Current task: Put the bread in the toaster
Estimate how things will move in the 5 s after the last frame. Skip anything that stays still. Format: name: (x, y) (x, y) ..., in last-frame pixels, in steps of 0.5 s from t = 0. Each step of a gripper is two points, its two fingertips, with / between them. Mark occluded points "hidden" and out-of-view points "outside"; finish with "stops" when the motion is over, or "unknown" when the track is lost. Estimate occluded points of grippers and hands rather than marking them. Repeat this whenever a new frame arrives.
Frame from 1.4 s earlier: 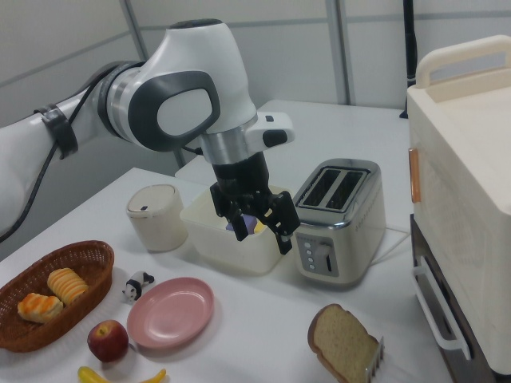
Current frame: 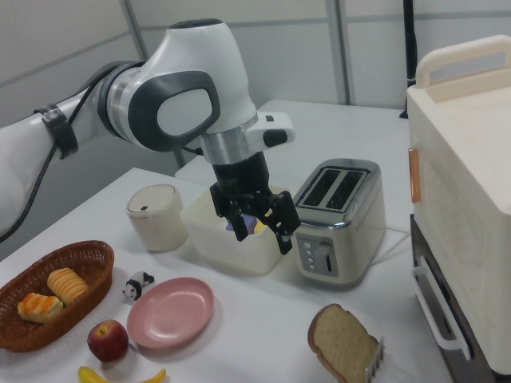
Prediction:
gripper: (287, 251)/(247, 239) (287, 251)/(247, 239) (287, 251)/(247, 239) (287, 251)/(247, 239) (287, 251)/(247, 239) (288, 250)/(247, 238) (306, 279)/(266, 265) (329, 307)/(289, 291) (333, 322)/(300, 311) (332, 329)/(303, 320) (327, 331)/(310, 326)

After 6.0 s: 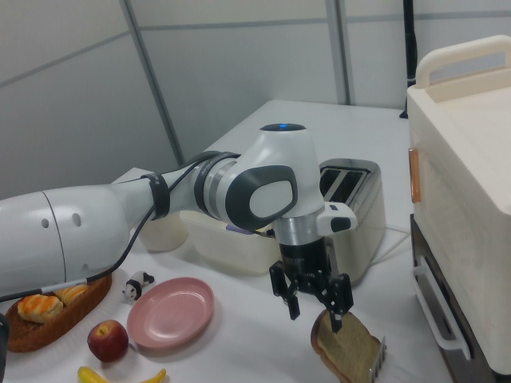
slice of bread: (347, 348) (346, 348) (345, 347) (347, 335) (350, 316) (353, 284) (358, 216) (347, 161) (338, 158) (330, 175) (334, 185)
gripper: (336, 329)/(299, 319) (336, 334)/(300, 324) (324, 337)/(315, 334) (326, 330)/(317, 328) (332, 309)/(323, 307) (339, 271)/(330, 269) (337, 208)/(329, 206) (325, 149)/(318, 145) (312, 159)/(306, 156) (304, 186)/(297, 183) (318, 190)/(300, 182)

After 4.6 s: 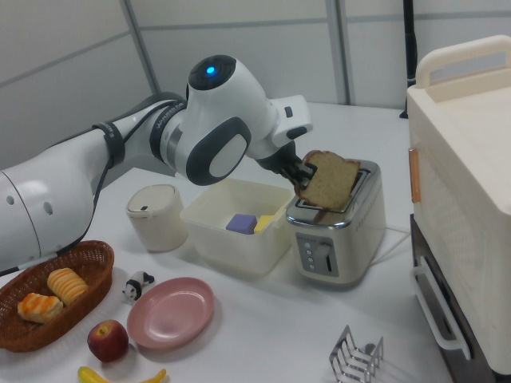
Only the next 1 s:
slice of bread: (328, 180) (336, 187) (344, 193)
gripper: (306, 186)/(299, 183) (321, 190)/(301, 181) (315, 196)/(290, 185)

